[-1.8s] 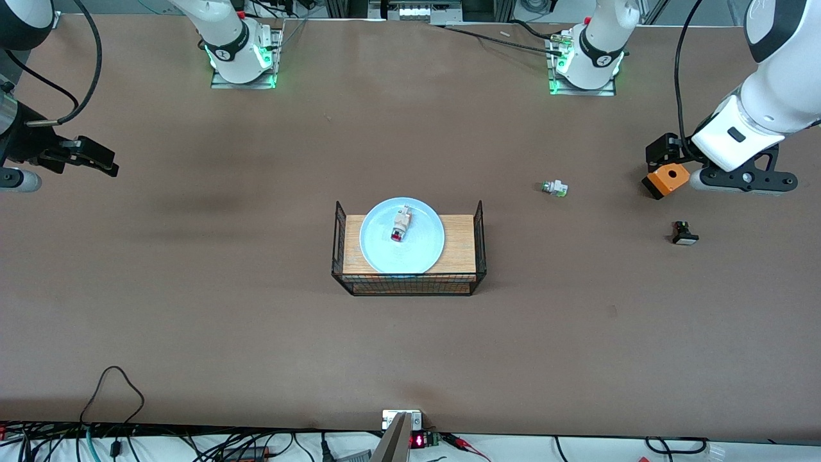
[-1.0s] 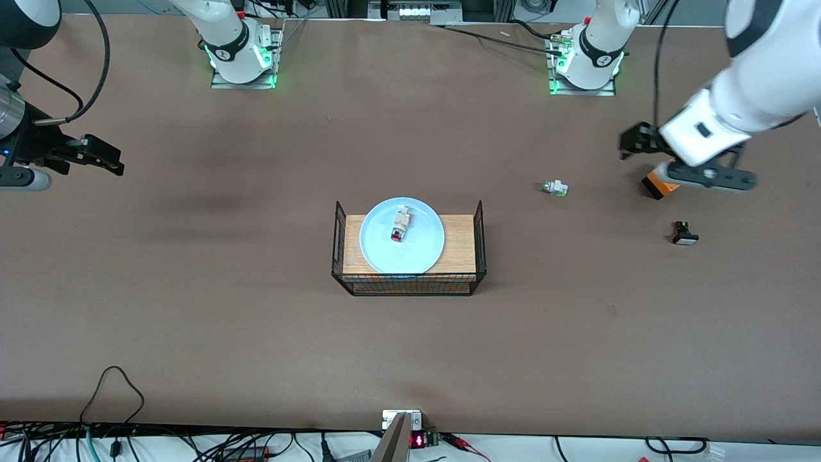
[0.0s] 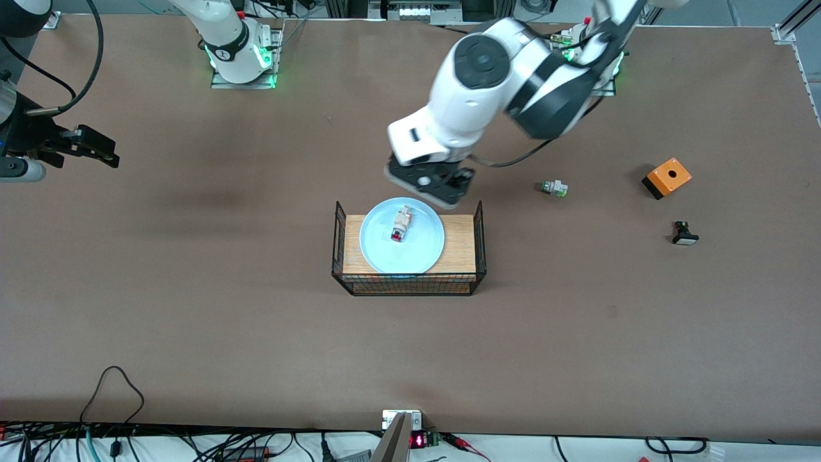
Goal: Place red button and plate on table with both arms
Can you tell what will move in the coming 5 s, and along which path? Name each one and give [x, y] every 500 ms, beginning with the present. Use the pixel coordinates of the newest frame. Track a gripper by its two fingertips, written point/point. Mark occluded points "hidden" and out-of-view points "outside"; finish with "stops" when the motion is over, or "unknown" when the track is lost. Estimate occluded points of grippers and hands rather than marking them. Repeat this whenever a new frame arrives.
red push button: [400, 225] [400, 225] [400, 225] hidden hidden hidden [618, 246] hidden hidden [609, 250] [609, 250]
robot's left gripper: [401, 175]/[439, 195] [373, 213]/[408, 233] [378, 218]/[409, 236] [391, 224]/[403, 231] [404, 210]/[417, 217] [530, 222]/[545, 228] [605, 255]/[618, 260] [603, 261]/[614, 267] [597, 252]/[623, 266] [607, 215]/[649, 229] [637, 187]/[687, 199]
robot's right gripper: [65, 163]/[115, 163] [60, 166]/[112, 166] [60, 167]/[111, 167] [60, 167]/[112, 167] [60, 167]/[112, 167] [60, 167]/[112, 166] [60, 167]/[112, 167] [64, 169]/[115, 168] [67, 171]/[118, 170] [91, 170]/[140, 172] [223, 150]/[262, 168]

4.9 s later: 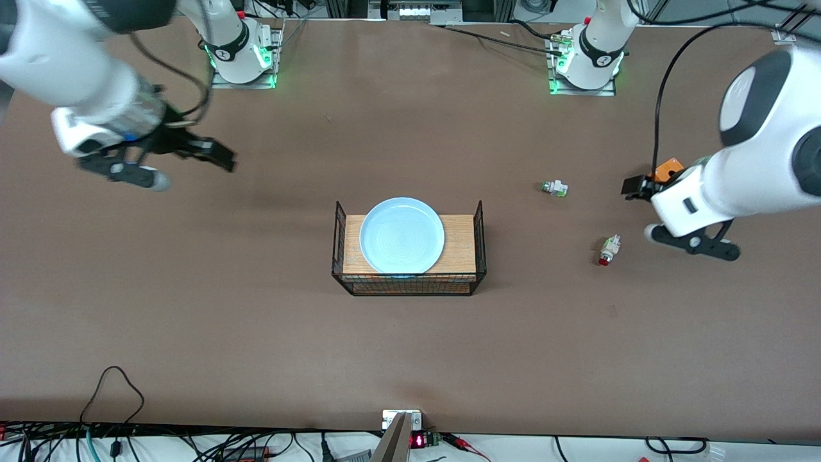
light blue plate: [402, 236] [402, 236] [402, 236] [402, 236] [402, 236] [402, 236] [402, 237] [399, 234] [389, 218] [349, 210] [253, 228]
robot's left gripper: [629, 195]/[677, 207] [654, 180]/[706, 188] [651, 175]/[700, 181] stops
robot's right gripper: [186, 156]/[228, 168] [304, 155]/[335, 182] [373, 182]/[395, 211] [369, 197]/[389, 226] [368, 199]/[386, 226] [372, 205]/[382, 219] [372, 208]/[375, 211] [372, 208]/[372, 209] [366, 179]/[367, 180] [313, 178]/[314, 179] [190, 211]/[192, 212]

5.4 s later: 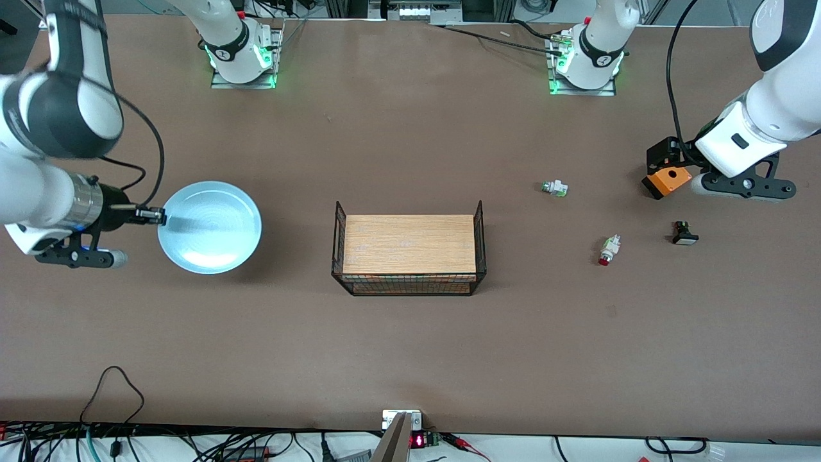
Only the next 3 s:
robot's right gripper: [162, 220]/[164, 220] [171, 230]/[172, 230] [175, 226]/[183, 225] [146, 222]/[180, 219] [120, 204]/[165, 200] [61, 186]/[111, 186] [62, 173]/[111, 173]

